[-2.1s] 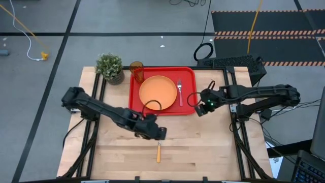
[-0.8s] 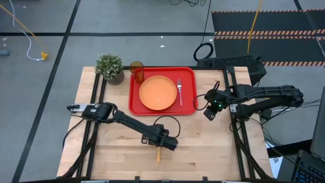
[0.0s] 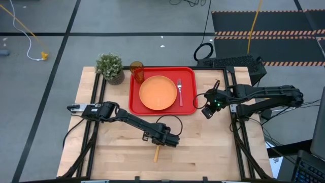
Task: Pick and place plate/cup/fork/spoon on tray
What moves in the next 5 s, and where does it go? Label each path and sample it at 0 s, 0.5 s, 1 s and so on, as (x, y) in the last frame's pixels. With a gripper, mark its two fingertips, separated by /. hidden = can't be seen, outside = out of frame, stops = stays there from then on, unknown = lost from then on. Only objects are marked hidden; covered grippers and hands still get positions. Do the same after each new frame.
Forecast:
spoon with orange handle: (159, 145) (164, 135) (180, 121) (189, 114) (193, 111) (195, 109) (201, 103) (214, 93) (213, 93) (208, 96) (204, 100)
robot's left gripper: (159, 139)/(160, 140) (165, 132)/(165, 132) (180, 116)/(180, 116) (190, 109)/(190, 109) (193, 106)/(194, 106) (195, 106)/(195, 106) (193, 104)/(199, 106) (196, 109)/(201, 115) (198, 115)/(204, 123) (201, 113)/(206, 120) (204, 118)/(205, 121)
robot's right gripper: (204, 111)/(205, 110) (206, 116)/(207, 115) (196, 123)/(197, 121) (194, 125)/(196, 119) (194, 119)/(196, 115) (196, 116)/(196, 116) (201, 111)/(202, 111) (210, 105)/(210, 105) (212, 105)/(211, 105) (201, 113)/(201, 112) (200, 113)/(200, 113)

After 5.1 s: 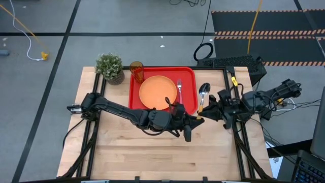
spoon with orange handle: (203, 100) (194, 93) (186, 87) (186, 83) (186, 82) (187, 79) stops
robot's left gripper: (204, 119)/(205, 120) (195, 105)/(195, 105) (185, 98)/(186, 99) (183, 92)/(184, 92) (182, 90)/(183, 91) (181, 88)/(182, 89) stops
robot's right gripper: (200, 113)/(200, 113) (199, 108)/(197, 104) (188, 88)/(193, 82) (183, 83)/(189, 78) (183, 81)/(187, 79) (183, 81)/(187, 79) (182, 81)/(185, 79) (183, 81)/(184, 80) (183, 80)/(186, 78) stops

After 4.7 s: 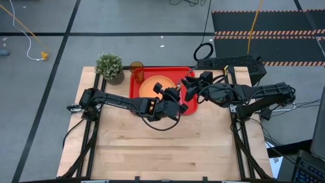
spoon with orange handle: (186, 78) (186, 78) (185, 78) (186, 81) (186, 85) (185, 88) (187, 91) stops
robot's left gripper: (180, 87)/(180, 88) (180, 87)/(181, 88) (177, 88)/(183, 93) (158, 93)/(163, 97) (144, 88)/(147, 91) (139, 90)/(141, 93) (137, 81)/(140, 84) stops
robot's right gripper: (182, 78)/(186, 76) (183, 77)/(185, 77) (184, 77)/(185, 76) (185, 79)/(186, 79) (180, 86)/(181, 86) (178, 90)/(179, 90) (185, 90)/(186, 90) (186, 91)/(187, 91) (189, 93)/(190, 93) (186, 92)/(188, 92) (187, 92)/(188, 92)

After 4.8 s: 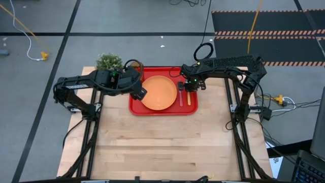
robot's left gripper: (136, 79)/(140, 82) (136, 79)/(140, 82) (137, 81)/(140, 84) (136, 85)/(139, 88) (133, 79)/(134, 83) (129, 76)/(130, 78) (133, 75)/(134, 75) (139, 80)/(139, 80) (141, 90)/(141, 90) (144, 93)/(144, 93) (142, 95)/(142, 95)
robot's right gripper: (187, 92)/(188, 92) (187, 92)/(188, 92) (186, 92)/(189, 92) (184, 85)/(189, 84) (185, 80)/(188, 79) (193, 77)/(193, 77) (203, 79)/(203, 79) (207, 89)/(207, 89) (203, 87)/(203, 87) (200, 90)/(200, 90) (199, 96)/(199, 96)

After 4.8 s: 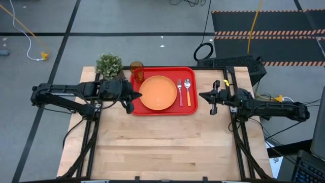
robot's left gripper: (142, 95)/(142, 95) (142, 95)/(142, 95) (142, 91)/(142, 91) (142, 90)/(142, 90) (142, 90)/(142, 90) (142, 90)/(142, 90) (142, 90)/(142, 90) (142, 89)/(142, 90) (142, 90)/(142, 90) (142, 99)/(142, 99) (135, 105)/(135, 105)
robot's right gripper: (199, 93)/(199, 93) (200, 100)/(200, 100) (200, 102)/(200, 102) (200, 102)/(200, 102) (202, 103)/(202, 103) (203, 104)/(203, 104) (203, 109)/(203, 109) (203, 111)/(203, 111) (203, 110)/(203, 110) stops

